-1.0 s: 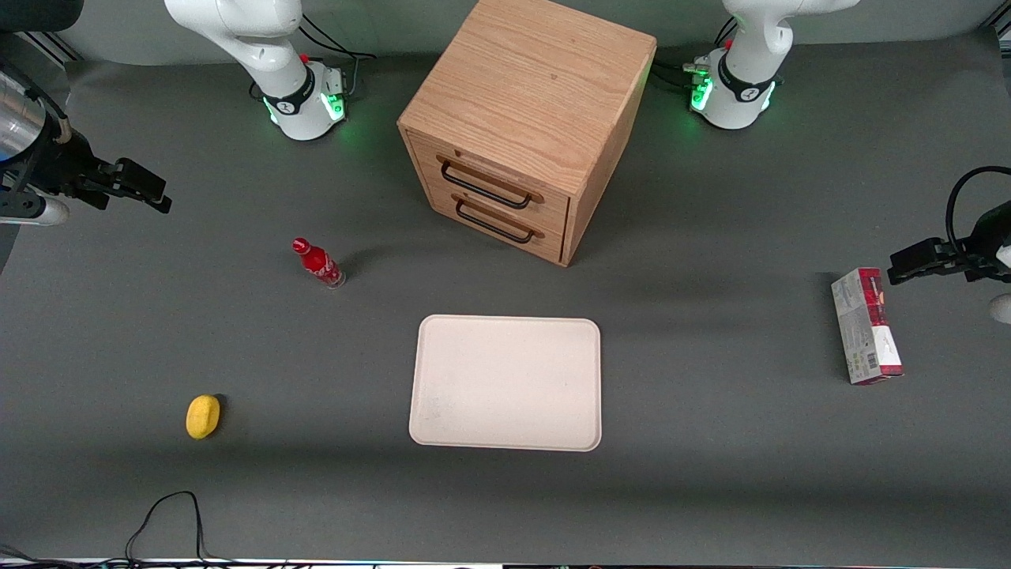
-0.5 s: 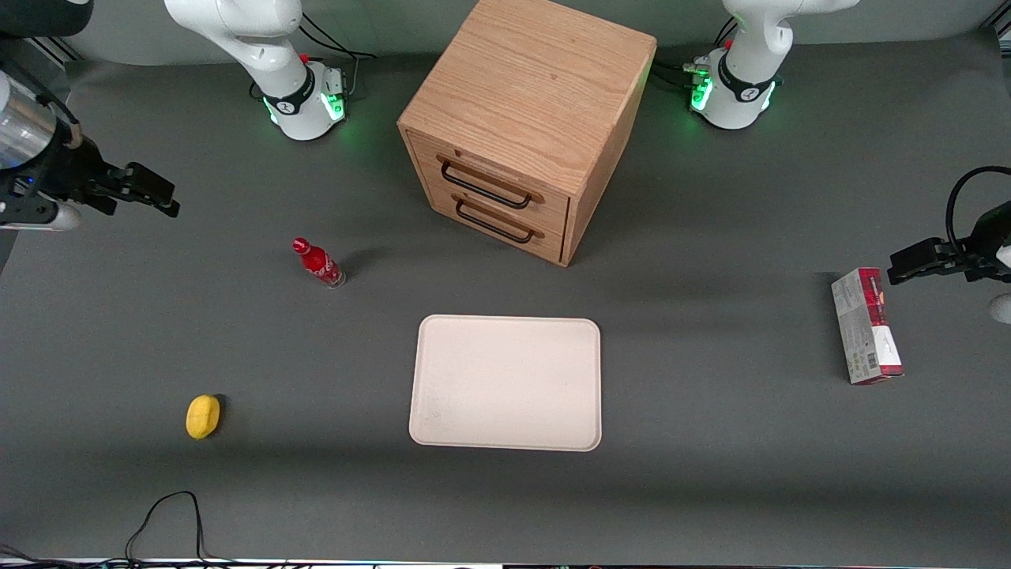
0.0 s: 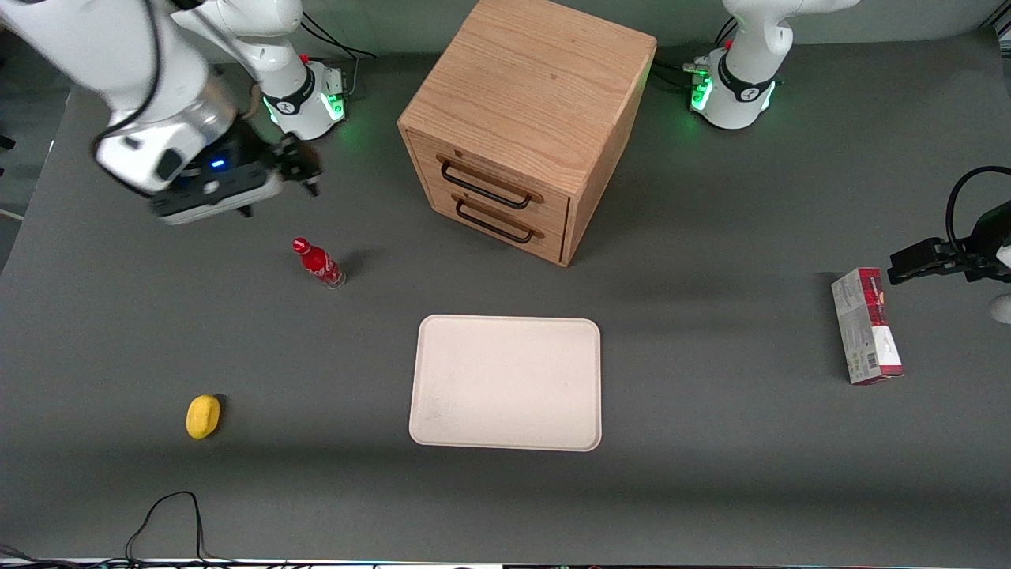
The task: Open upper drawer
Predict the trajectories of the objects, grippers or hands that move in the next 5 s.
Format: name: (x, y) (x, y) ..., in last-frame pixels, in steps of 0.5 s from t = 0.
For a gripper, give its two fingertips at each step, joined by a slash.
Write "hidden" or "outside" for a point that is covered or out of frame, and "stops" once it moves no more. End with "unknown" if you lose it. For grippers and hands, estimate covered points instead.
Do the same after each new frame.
wooden upper drawer with black handle: (488, 177) (488, 177) (488, 177) (488, 177) (488, 177) (484, 186) (466, 218) (452, 240) stops
gripper: (253, 211)/(314, 192) (391, 182)/(432, 138) (431, 205)/(457, 156) (455, 219)/(478, 172) (462, 230)/(484, 186) (458, 252)/(479, 208) (416, 318)/(441, 273) (376, 360)/(404, 315) (349, 382)/(382, 336) (215, 371)/(267, 327) (136, 235)/(198, 222)

